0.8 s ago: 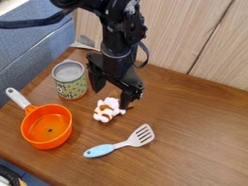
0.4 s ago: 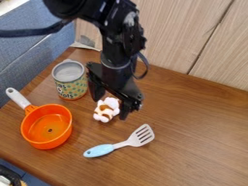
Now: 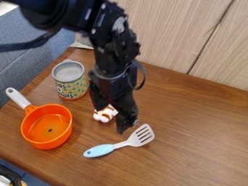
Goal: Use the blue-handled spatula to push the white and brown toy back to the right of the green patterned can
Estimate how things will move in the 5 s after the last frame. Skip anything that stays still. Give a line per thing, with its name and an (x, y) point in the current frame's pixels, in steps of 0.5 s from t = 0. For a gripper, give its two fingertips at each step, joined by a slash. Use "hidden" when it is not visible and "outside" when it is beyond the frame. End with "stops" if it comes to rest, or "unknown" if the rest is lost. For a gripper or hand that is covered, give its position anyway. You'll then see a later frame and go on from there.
blue-handled spatula: (120, 143) (120, 143) (121, 143) (121, 143) (118, 142) (113, 137) (103, 140) (100, 140) (104, 123) (108, 106) (113, 96)
white and brown plush toy: (111, 108) hidden hidden hidden (111, 108) hidden (111, 108) (111, 108) (111, 99) (111, 88) (112, 80)
black robot gripper: (99, 110)/(120, 133) (98, 124)/(114, 143) (97, 138)/(107, 153) (96, 149)/(102, 161) (93, 154)/(101, 165) (87, 154)/(96, 166) (77, 158)/(90, 168) (75, 159)/(89, 168) (83, 142)/(96, 149) (91, 126)/(104, 131) (97, 116)/(110, 121)

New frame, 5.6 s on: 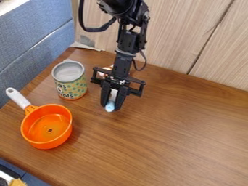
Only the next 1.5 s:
blue-handled spatula: (118, 87) (119, 98) (124, 114) (124, 114)
black robot gripper: (104, 106)/(116, 110) (102, 117)/(115, 122) (105, 128)/(122, 136) (101, 124)/(128, 137)

